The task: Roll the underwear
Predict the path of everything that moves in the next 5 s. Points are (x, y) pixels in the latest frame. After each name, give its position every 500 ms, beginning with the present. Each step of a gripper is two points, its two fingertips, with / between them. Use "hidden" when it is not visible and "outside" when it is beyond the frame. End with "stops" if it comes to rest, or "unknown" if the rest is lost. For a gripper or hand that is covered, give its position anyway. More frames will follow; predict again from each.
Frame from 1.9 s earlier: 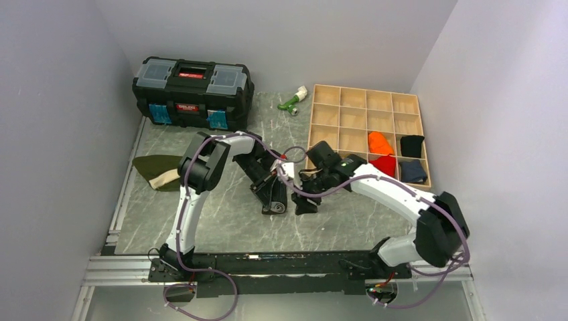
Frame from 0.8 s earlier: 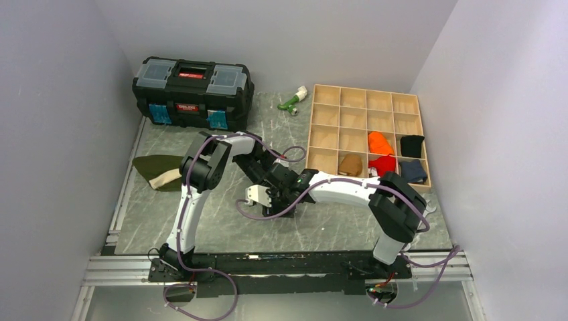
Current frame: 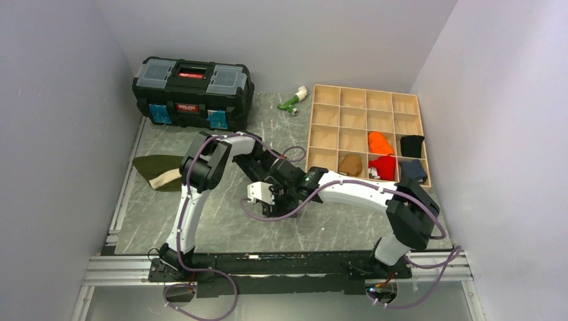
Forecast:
robot's left gripper: (271, 209)/(271, 209) (271, 209)/(271, 209) (271, 209)/(271, 209) (271, 209)/(271, 209) (266, 206)/(267, 207) (250, 195)/(252, 197) (220, 184)/(225, 189) (238, 186)/(243, 203) (268, 195)/(267, 214) (268, 196)/(267, 212) (266, 193)/(265, 207)
robot's right gripper: (281, 214)/(280, 196) (282, 219)/(279, 200) (279, 213)/(279, 207) (280, 209)/(280, 209) (281, 209)/(281, 208) (282, 210)/(282, 209) (275, 203)/(275, 203) stops

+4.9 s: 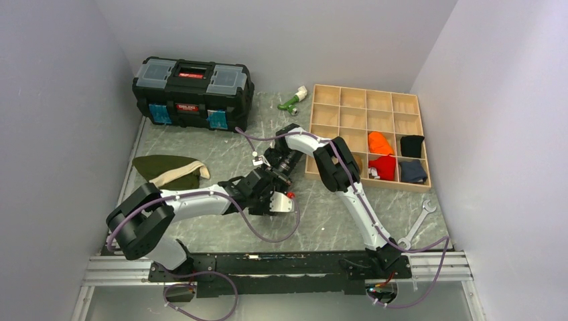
robot's left gripper: (266, 193)/(265, 207) (267, 199)/(266, 206) (267, 204)/(266, 204) (267, 204)/(266, 205) (267, 207)/(267, 207) (268, 215)/(268, 215) stops
robot's right gripper: (275, 204)/(275, 204) (275, 204)/(275, 204) (275, 204)/(276, 203) (284, 191)/(285, 189) (303, 167)/(304, 164) (310, 183)/(311, 177) (288, 202)/(288, 192) (278, 217)/(276, 206) (276, 219)/(274, 207) (274, 213)/(274, 211) (274, 214)/(274, 212)

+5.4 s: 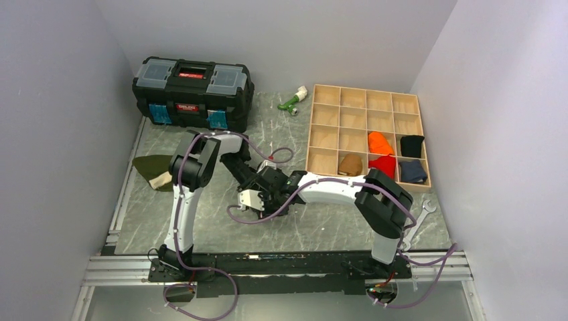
robot's left gripper: (257, 210)/(258, 210) (245, 202)/(246, 204) (219, 183)/(224, 188) (222, 182)/(228, 195) (257, 197)/(258, 213) (265, 197)/(265, 216) (266, 200)/(265, 213) (266, 204)/(266, 208) stops
robot's right gripper: (274, 214)/(274, 212) (274, 214)/(273, 213) (273, 214)/(273, 212) (273, 207)/(273, 206) (272, 208)/(272, 208) (272, 208)/(272, 208) (272, 208)/(272, 208) (273, 209)/(273, 208) (274, 206)/(275, 204) (286, 187)/(287, 184) (306, 170)/(308, 165)

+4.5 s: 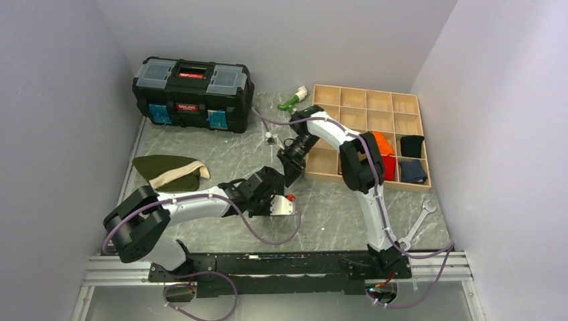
robot's right gripper: (286, 187)/(287, 184) (306, 170)/(308, 165) (309, 174)/(319, 155) (311, 163)/(326, 145) (307, 166)/(318, 148) (291, 202)/(295, 177) (279, 220)/(277, 198) (276, 217)/(274, 197) (274, 213)/(273, 203) stops

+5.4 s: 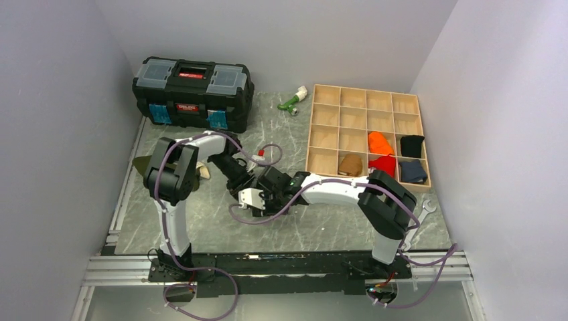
robot's left gripper: (247, 201)/(249, 206) (226, 191)/(230, 198) (235, 194)/(238, 208) (255, 198)/(255, 214) (261, 195)/(261, 213) (261, 203)/(261, 211) (262, 205)/(262, 210) (263, 205)/(262, 210) (263, 204)/(262, 208) (262, 203)/(262, 206) (259, 210)/(260, 210)
robot's right gripper: (273, 213)/(273, 208) (275, 207)/(274, 204) (272, 208)/(272, 206) (273, 210)/(272, 209) (273, 211)/(272, 209) (273, 210)/(273, 209) (275, 210)/(275, 205) (283, 198)/(283, 190) (302, 181)/(304, 170) (300, 187)/(302, 172) (282, 207)/(281, 188)

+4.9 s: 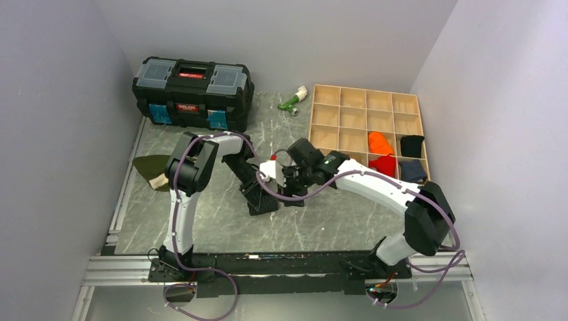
robot's left gripper: (259, 209)/(260, 210) (258, 212)/(259, 212) (258, 212)/(259, 212) (258, 212)/(259, 212) (257, 212)/(258, 213) (250, 209)/(254, 213) (243, 203)/(246, 207) (229, 197)/(232, 202) (214, 196)/(220, 206) (211, 184)/(218, 198) (212, 190)/(218, 204)
robot's right gripper: (285, 205)/(284, 187) (272, 217)/(268, 198) (270, 218)/(266, 199) (268, 215)/(266, 201) (267, 212)/(266, 206) (267, 216)/(266, 210) (266, 216)/(265, 211) (266, 216)/(265, 211) (265, 215)/(264, 211) (265, 219)/(264, 216) (265, 218)/(264, 216)

